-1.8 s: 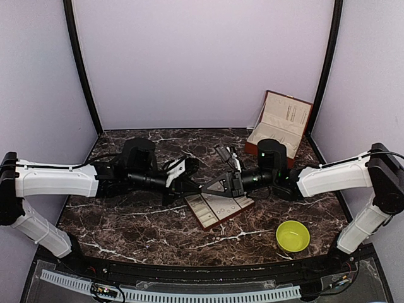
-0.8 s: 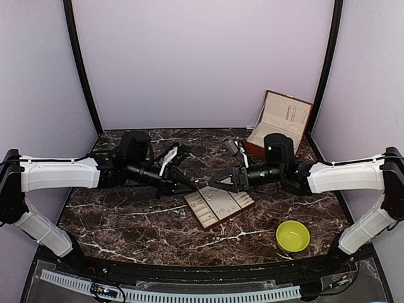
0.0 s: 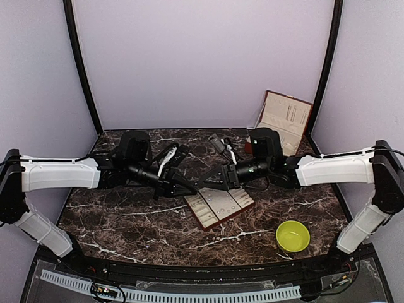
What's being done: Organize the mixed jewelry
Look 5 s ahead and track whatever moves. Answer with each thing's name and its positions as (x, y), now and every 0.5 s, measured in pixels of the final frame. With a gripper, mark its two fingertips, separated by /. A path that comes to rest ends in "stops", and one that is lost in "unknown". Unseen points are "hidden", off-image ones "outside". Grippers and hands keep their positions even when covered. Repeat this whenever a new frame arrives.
small earring: (196, 184) (196, 184) (196, 184) (196, 185) (196, 185) (196, 186) (196, 186) (196, 186) (198, 185) (212, 192) (220, 202)
robot's left gripper: (196, 192)/(196, 192) (196, 192)/(196, 192) (196, 192)/(196, 192) (196, 192)/(196, 193) (196, 193)/(196, 193) (196, 193)/(196, 193) (196, 193)/(196, 194) (196, 193)/(196, 193) (197, 189)/(196, 197) (190, 181)/(190, 193) (177, 165)/(181, 176)
robot's right gripper: (198, 184)/(199, 183) (198, 185)/(199, 184) (198, 185)/(198, 184) (198, 185)/(198, 184) (197, 187)/(197, 185) (197, 188)/(197, 187) (198, 188)/(198, 187) (198, 188)/(198, 187) (200, 187)/(200, 187) (213, 188)/(213, 187) (221, 201)/(221, 201)

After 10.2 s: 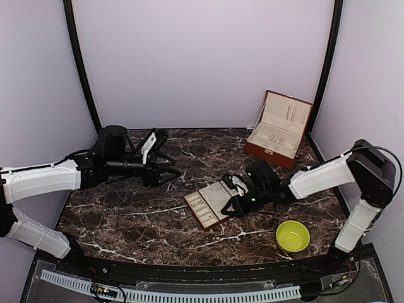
robot's left gripper: (176, 163)/(180, 174) (172, 159)/(179, 170) (162, 153)/(174, 162) (153, 154)/(168, 159) (134, 176)/(150, 176) (121, 195)/(137, 190) (121, 182)/(137, 179) (125, 153)/(140, 154) (117, 137)/(133, 141) stops
robot's right gripper: (222, 212)/(223, 212) (222, 212)/(224, 211) (218, 191)/(227, 189) (229, 166)/(246, 165) (244, 158)/(263, 157) (252, 160)/(270, 162) (270, 148)/(286, 152) (291, 144)/(305, 150) (291, 147)/(302, 151) (293, 153)/(299, 155) (295, 154)/(296, 155)

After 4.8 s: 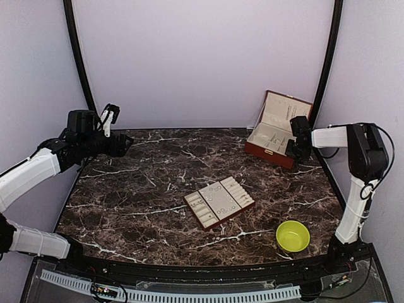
small earring: (222, 211) (222, 211) (222, 211) (222, 211) (220, 215) (217, 225) (215, 229) (215, 229) (215, 229) (215, 229) hidden
red-brown jewelry box with lid: (279, 130) (266, 132) (239, 135) (216, 141) (210, 146) (212, 153) (213, 157) stops
flat cream jewelry tray: (219, 203) (219, 203) (219, 203) (219, 203) (219, 206) (219, 215) (218, 219) stops
robot's left gripper: (117, 137)/(133, 141) (117, 137)/(133, 141) (118, 137)/(133, 142) (117, 137)/(132, 141) (117, 137)/(132, 141) (117, 138)/(132, 142) (119, 141)/(134, 145) (133, 148)/(146, 154) (121, 173)/(136, 173) (116, 154)/(130, 152) (106, 141)/(121, 141)
robot's right gripper: (295, 154)/(297, 155) (288, 155)/(289, 155) (262, 156)/(263, 156) (243, 159)/(244, 159) (242, 164)/(243, 163) (244, 178)/(245, 178) (244, 182)/(249, 182) (248, 170)/(259, 170) (221, 170)/(232, 165) (163, 222)/(168, 212) (150, 245)/(152, 235)

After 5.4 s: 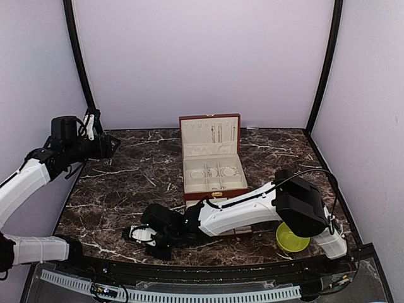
robot's left gripper: (104, 142)/(120, 142) (104, 142)/(119, 142) (104, 142)/(119, 143) (104, 144)/(120, 144) (105, 144)/(120, 144) (105, 144)/(120, 144) (104, 144)/(120, 144) (106, 144)/(120, 144) (123, 150)/(135, 152) (130, 156)/(143, 158) (126, 155)/(140, 156)
robot's right gripper: (147, 253)/(148, 247) (146, 248)/(146, 244) (146, 239)/(146, 239) (161, 223)/(163, 220) (137, 240)/(140, 228) (140, 249)/(142, 237) (141, 238)/(143, 234) (160, 222)/(160, 222) (176, 203)/(176, 203) (169, 209)/(171, 205) (172, 214)/(178, 207)

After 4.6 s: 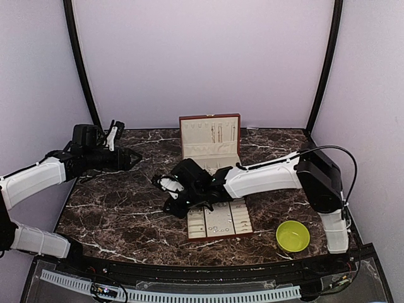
robot's left gripper: (129, 156)/(142, 157) (126, 155)/(139, 156) (125, 153)/(139, 155) (125, 153)/(138, 154) (127, 155)/(140, 157) (135, 159)/(147, 162) (147, 188)/(159, 191) (159, 209)/(172, 212) (162, 210)/(175, 213) (171, 214)/(183, 218) (172, 209)/(184, 214)
robot's right gripper: (165, 210)/(169, 206) (174, 216)/(180, 209) (173, 217)/(178, 210) (173, 216)/(173, 216) (171, 220)/(171, 220) (167, 208)/(167, 208) (179, 201)/(180, 200) (195, 194)/(199, 190) (194, 191)/(200, 187) stops

